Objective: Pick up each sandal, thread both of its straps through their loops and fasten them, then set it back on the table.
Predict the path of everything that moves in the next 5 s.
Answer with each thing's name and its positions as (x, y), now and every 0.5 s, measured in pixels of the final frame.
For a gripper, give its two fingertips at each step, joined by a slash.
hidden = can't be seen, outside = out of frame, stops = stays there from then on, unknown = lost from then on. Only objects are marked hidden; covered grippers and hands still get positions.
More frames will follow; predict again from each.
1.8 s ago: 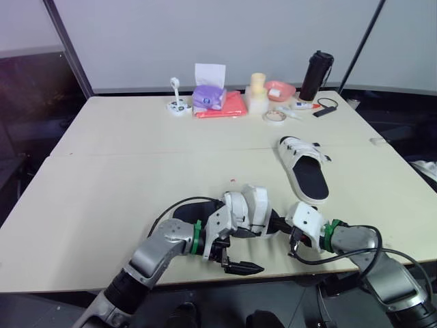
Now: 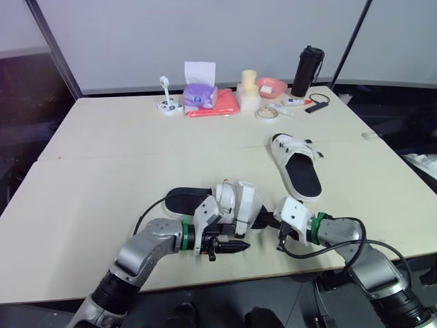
white sandal with black insole: (216, 206) (216, 207) (215, 213) (220, 203) (225, 193) (226, 193) (226, 194) (225, 194) (226, 193) (221, 198) (211, 209)
left gripper: (250, 245)/(244, 230) (241, 265)/(240, 262) (232, 278)/(231, 275) (239, 242)/(238, 239) (246, 206)/(245, 203) (253, 197)/(248, 189) (258, 181)/(248, 171) (249, 157)/(237, 153) (220, 181)/(219, 178) (214, 193)/(214, 191) (205, 211)/(205, 208)

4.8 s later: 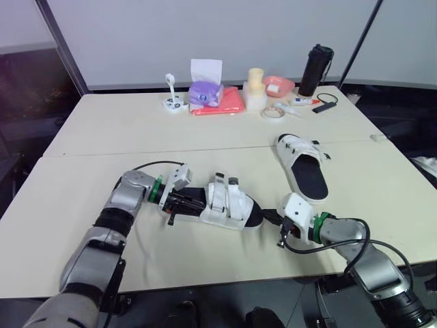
white sandal with black insole: (214, 206) (208, 214) (202, 221) stops
left gripper: (206, 208)/(206, 206) (204, 214)/(204, 211) (202, 220)/(201, 217) (216, 195)/(212, 185) (225, 186)/(222, 175) (230, 191)/(228, 186) (237, 197)/(236, 194) (242, 194)/(241, 191) (240, 184)/(238, 181) (235, 183)/(233, 179) (231, 189)/(222, 176)
right gripper: (261, 213)/(262, 210) (251, 214)/(252, 211) (242, 216)/(243, 212) stops

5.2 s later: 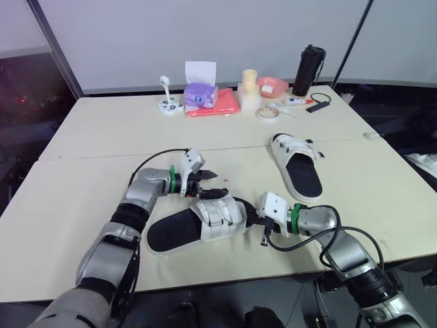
white sandal with black insole: (202, 223) (202, 223) (207, 218) (210, 216) (212, 215) (212, 212) (213, 196) (215, 177) (209, 172) (200, 169) (199, 169)
left gripper: (229, 192)/(218, 176) (225, 188)/(209, 171) (204, 198)/(198, 173) (200, 215)/(203, 183) (220, 212)/(226, 187) (236, 207)/(241, 195) (233, 188)/(235, 180) (229, 160)/(227, 153) (217, 151)/(216, 143) (203, 146)/(203, 138) (201, 149)/(199, 133)
right gripper: (241, 219)/(242, 215) (241, 219)/(242, 215) (247, 222)/(248, 218) (257, 214)/(258, 211) (260, 194)/(261, 191) (262, 191)/(262, 189) (259, 192)/(260, 189) (257, 192)/(258, 189) (255, 193)/(257, 190) (254, 193)/(256, 191) (252, 195)/(254, 192)

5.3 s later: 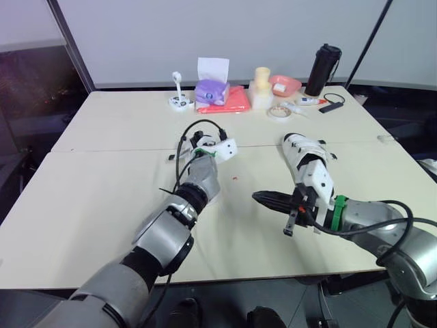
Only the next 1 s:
left gripper: (203, 152)/(200, 133) (207, 172)/(194, 148) (225, 185)/(208, 182)

